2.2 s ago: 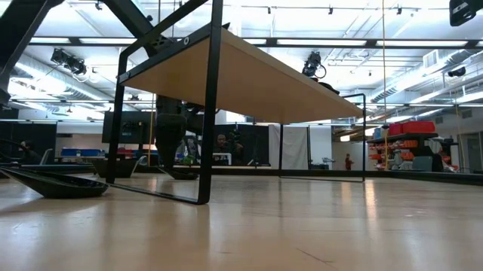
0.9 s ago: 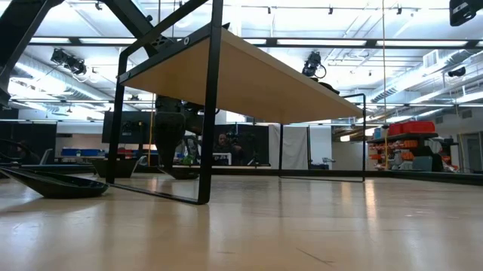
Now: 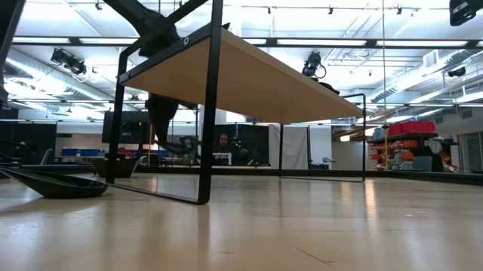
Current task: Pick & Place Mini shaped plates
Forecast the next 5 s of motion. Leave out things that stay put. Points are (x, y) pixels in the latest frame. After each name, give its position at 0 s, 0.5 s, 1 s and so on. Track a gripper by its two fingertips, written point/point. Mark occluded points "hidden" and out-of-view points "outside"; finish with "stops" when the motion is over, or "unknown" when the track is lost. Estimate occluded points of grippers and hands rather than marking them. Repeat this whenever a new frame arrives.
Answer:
small black teardrop dish: (175, 148) (173, 123) hidden hidden (209, 20) hidden hidden hidden hidden hidden hidden
robot's left gripper: (164, 143)/(164, 143) (158, 100)/(158, 100) (170, 67)/(170, 67) (195, 35)/(195, 35) outside outside outside outside outside outside outside

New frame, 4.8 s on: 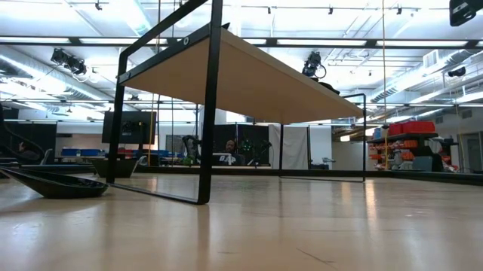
small black teardrop dish: hidden hidden (197, 11) (196, 17) (194, 24) (184, 35) (168, 44) hidden hidden hidden (207, 9)
robot's left gripper: outside outside outside outside outside (156, 8)/(157, 8) (144, 24)/(145, 24) (143, 38)/(144, 38) (160, 52)/(160, 52) (181, 34)/(181, 34) outside

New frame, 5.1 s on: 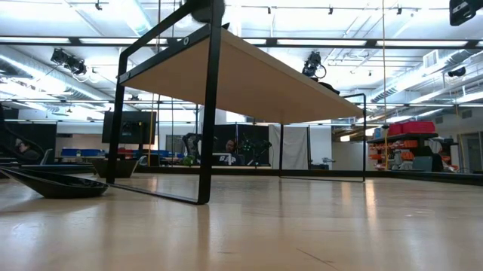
small black teardrop dish: (207, 9) hidden hidden (192, 20) hidden hidden (191, 122) (200, 136) (196, 156) (192, 172) (192, 172)
robot's left gripper: outside outside outside (175, 19)/(175, 19) (173, 66)/(173, 66) (174, 98)/(175, 98) (180, 121)/(180, 121) (203, 134)/(203, 134) (191, 163)/(191, 163) (190, 170)/(190, 170) (187, 171)/(196, 168)

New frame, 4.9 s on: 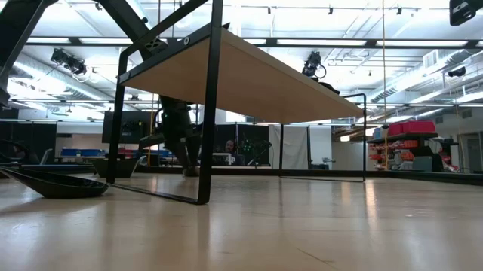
small black teardrop dish: (192, 172) (192, 172) (192, 172) (192, 172) (192, 172) (192, 172) (192, 172) (191, 172) (189, 172) (187, 164) (197, 117)
robot's left gripper: (188, 171)/(195, 169) (182, 149)/(197, 143) (185, 137)/(192, 136) (178, 138)/(169, 141) (194, 140)/(179, 145) (188, 160)/(173, 164) (197, 158)/(184, 163) (192, 171)/(180, 175) (187, 173)/(185, 173) (186, 164)/(186, 164) (198, 117)/(198, 117)

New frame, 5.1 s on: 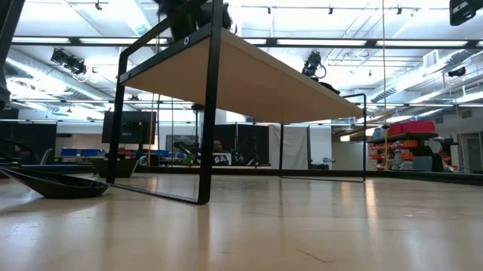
small black teardrop dish: (198, 108) hidden (176, 18) (185, 17) (193, 20) (196, 29) (197, 33) hidden hidden hidden hidden
robot's left gripper: (201, 105)/(201, 105) (202, 53)/(202, 53) (178, 9)/(178, 9) outside outside (192, 4)/(192, 4) (192, 13)/(192, 13) (195, 15)/(189, 11) (188, 14)/(179, 10) (172, 37)/(168, 30) (179, 63)/(175, 56)

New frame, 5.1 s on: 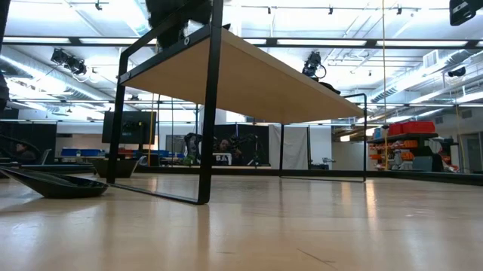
black square bowl: (114, 168) (114, 168) (114, 168) (114, 168) (114, 168) (114, 168) (114, 168) (114, 168) (120, 167) (143, 133) hidden
robot's left gripper: (177, 71)/(174, 65) (151, 101)/(162, 98) (131, 122)/(145, 122) (92, 126)/(113, 128) (73, 146)/(94, 149) (84, 159)/(104, 160) (88, 165)/(104, 165) (94, 165)/(98, 165) (99, 164)/(99, 164) (130, 126)/(131, 126) (172, 74)/(173, 74)

